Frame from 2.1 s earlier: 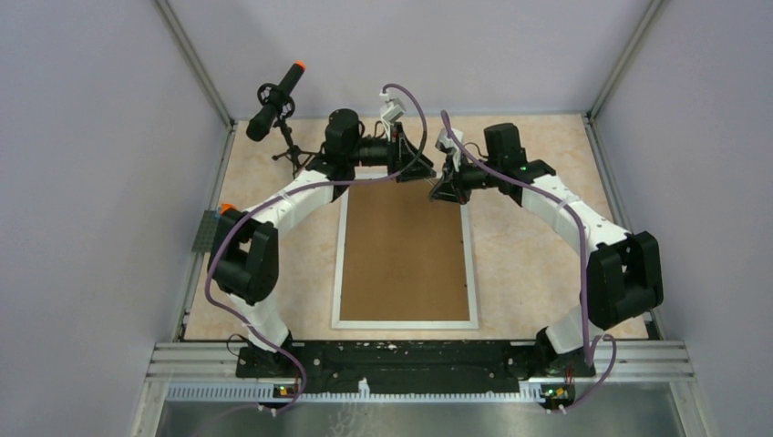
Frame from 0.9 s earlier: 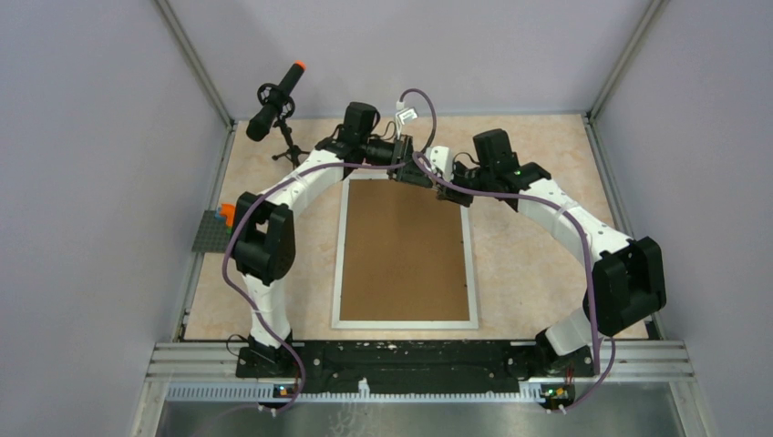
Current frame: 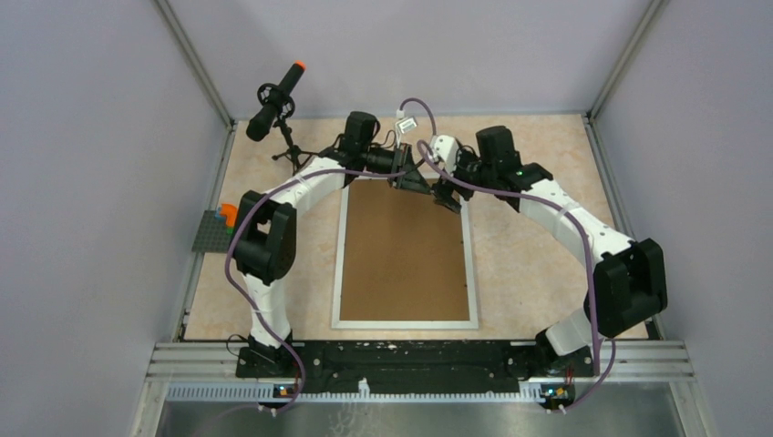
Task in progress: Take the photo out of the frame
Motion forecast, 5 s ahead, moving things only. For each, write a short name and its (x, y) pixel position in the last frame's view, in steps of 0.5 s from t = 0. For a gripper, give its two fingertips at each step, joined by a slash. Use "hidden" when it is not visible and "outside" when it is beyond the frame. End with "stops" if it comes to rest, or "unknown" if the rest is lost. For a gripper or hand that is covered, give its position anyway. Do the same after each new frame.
small clear-handled screwdriver: (429, 190) (420, 179) (425, 191) (426, 197) (434, 200) (435, 198) (436, 198) (436, 197) (437, 197) (438, 197) (444, 193)
robot's left gripper: (430, 189)/(431, 190) (417, 181)/(418, 182) (424, 190)/(425, 192) (427, 198)/(429, 199) (431, 200)/(432, 201) (434, 199)/(435, 199) (438, 199)/(439, 200) (438, 201)/(439, 202) (441, 200)/(442, 202) (444, 199)/(445, 201) (450, 195)/(452, 197)
robot's right gripper: (437, 198)/(448, 171) (467, 176)/(485, 168) (464, 198)/(477, 200) (464, 206)/(471, 208) (461, 207)/(465, 208) stops

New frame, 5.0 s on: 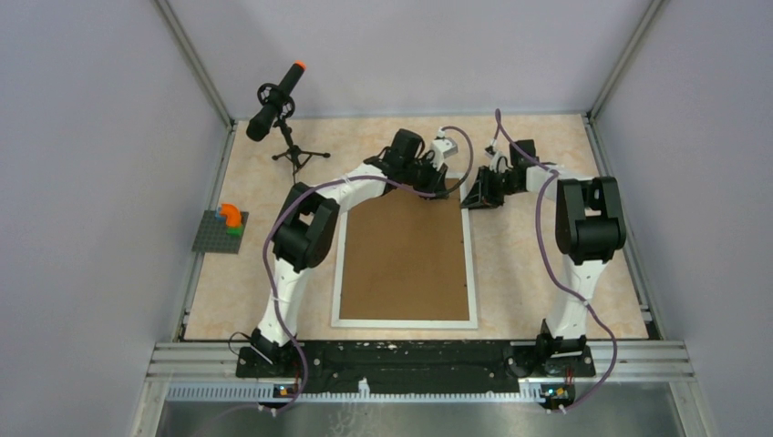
small clear-handled screwdriver: (444, 193) (449, 190) (435, 192) (435, 187) (435, 187) (434, 192) (434, 195) (432, 195) (429, 198) stops
robot's left gripper: (449, 196)/(450, 198) (459, 189)/(461, 191) (436, 191)/(437, 191) (436, 180)/(438, 181) (438, 181)/(439, 182) (435, 187)/(438, 188) (433, 196)/(438, 197) (426, 193)/(430, 192) (431, 196)/(432, 196) (425, 200)/(426, 200) (426, 200)/(428, 202)
robot's right gripper: (461, 207)/(465, 208) (458, 207)/(462, 208) (453, 206)/(457, 207) (452, 208)/(460, 209) (443, 210)/(451, 202) (440, 208)/(440, 208) (440, 205)/(440, 205) (440, 205)/(440, 204) (440, 207)/(441, 206) (464, 202)/(472, 198) (460, 208)/(467, 209)

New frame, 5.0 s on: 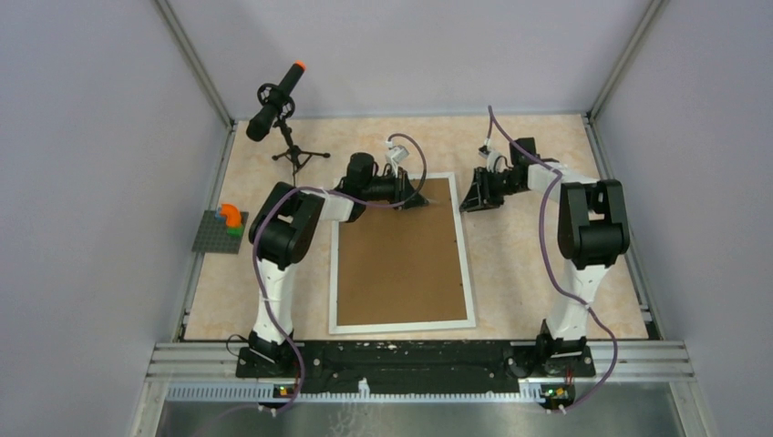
small clear-handled screwdriver: (426, 202) (430, 200) (431, 198) (433, 198) (436, 197) (450, 198) (448, 185) (438, 175) (426, 174) stops
robot's left gripper: (427, 201)/(429, 202) (431, 197)/(433, 198) (432, 197)/(433, 200) (433, 197)/(434, 200) (436, 196)/(437, 199) (464, 197)/(464, 201) (461, 194)/(461, 198) (429, 158)/(430, 161) (425, 166)/(427, 169) stops
robot's right gripper: (460, 209)/(466, 210) (459, 211)/(463, 212) (458, 208)/(461, 209) (453, 207)/(457, 207) (455, 206)/(456, 206) (453, 206)/(454, 206) (450, 204)/(457, 205) (441, 197)/(452, 196) (443, 197)/(452, 196) (441, 200)/(451, 200) (448, 198)/(448, 198)

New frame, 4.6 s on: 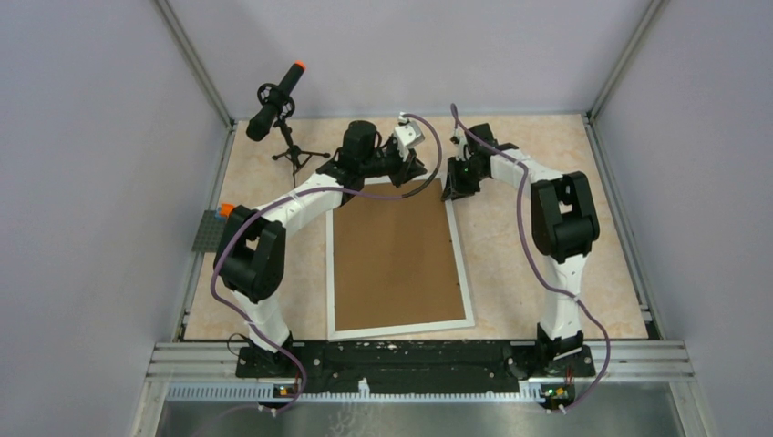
small clear-handled screwdriver: (420, 173) (422, 173) (420, 172) (421, 167) (419, 170) (416, 187) (413, 207) (414, 219) (417, 233) (424, 237) (428, 238)
robot's left gripper: (425, 168)/(427, 171) (426, 171)/(427, 174) (428, 161)/(430, 163) (435, 153)/(437, 155) (408, 161)/(412, 179) (419, 186)/(413, 209) (422, 205)/(418, 215) (414, 225)/(413, 228) (419, 226)/(419, 230) (423, 236)/(424, 240) (428, 237)/(428, 240)
robot's right gripper: (444, 200)/(448, 200) (444, 196)/(450, 196) (435, 182)/(446, 175) (418, 178)/(419, 176) (426, 199)/(426, 199) (428, 223)/(428, 223) (425, 229)/(425, 229) (432, 228)/(432, 219) (459, 230)/(466, 230) stops

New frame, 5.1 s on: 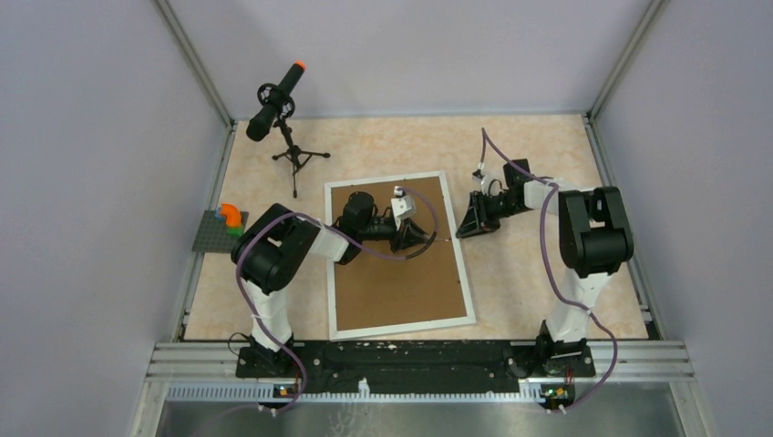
white picture frame with brown backing: (394, 254) (394, 254) (395, 253) (395, 253) (393, 253) (384, 256) (384, 256) (387, 248) (391, 234) (401, 217) (406, 210)
small clear-handled screwdriver: (429, 238) (431, 238) (438, 234) (445, 230) (456, 230) (459, 219) (428, 201) (407, 198) (403, 197) (411, 188) (420, 177)
robot's left gripper: (428, 237)/(429, 240) (428, 238)/(429, 241) (428, 240)/(429, 243) (435, 237)/(435, 240) (473, 228)/(473, 231) (471, 218)/(471, 221) (423, 184)/(425, 187) (412, 197)/(414, 200) (407, 193)/(409, 196) (421, 182)/(423, 185) (434, 163)/(436, 164)
robot's right gripper: (457, 235)/(461, 236) (454, 238)/(456, 238) (454, 238)/(456, 239) (455, 236)/(457, 237) (450, 236)/(452, 237) (450, 233)/(456, 234) (435, 230)/(448, 230) (441, 237)/(445, 236) (449, 202)/(450, 202) (457, 194)/(473, 195) (425, 193)/(435, 182)

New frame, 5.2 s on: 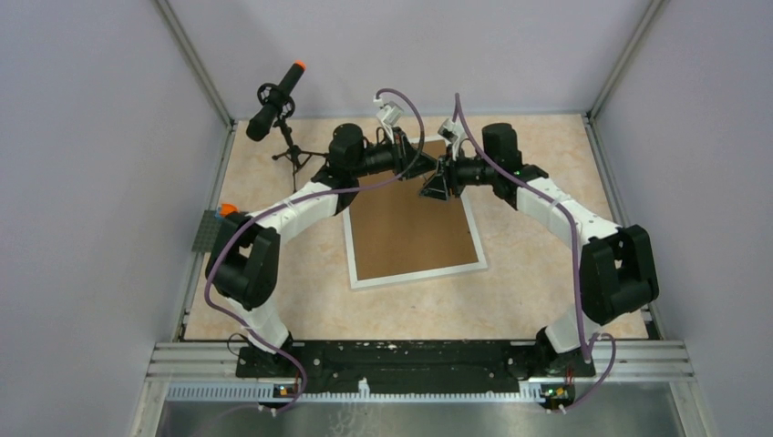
small clear-handled screwdriver: (424, 171) (425, 182) (428, 193) (430, 200) (429, 207) (430, 219) (438, 228) (443, 233) (450, 233) stops
robot's left gripper: (438, 162)/(439, 164) (430, 166)/(435, 173) (428, 184)/(428, 196) (431, 199)/(431, 207) (432, 203)/(432, 205) (420, 217)/(420, 220) (438, 226)/(439, 229) (443, 233)/(444, 236) (446, 232)/(447, 235) (449, 235)/(450, 238) (453, 229)/(454, 232)
robot's right gripper: (419, 191)/(423, 186) (424, 195)/(424, 195) (435, 206)/(435, 206) (434, 209)/(434, 209) (437, 218)/(441, 200) (474, 213)/(487, 205) (476, 226)/(485, 227) stops

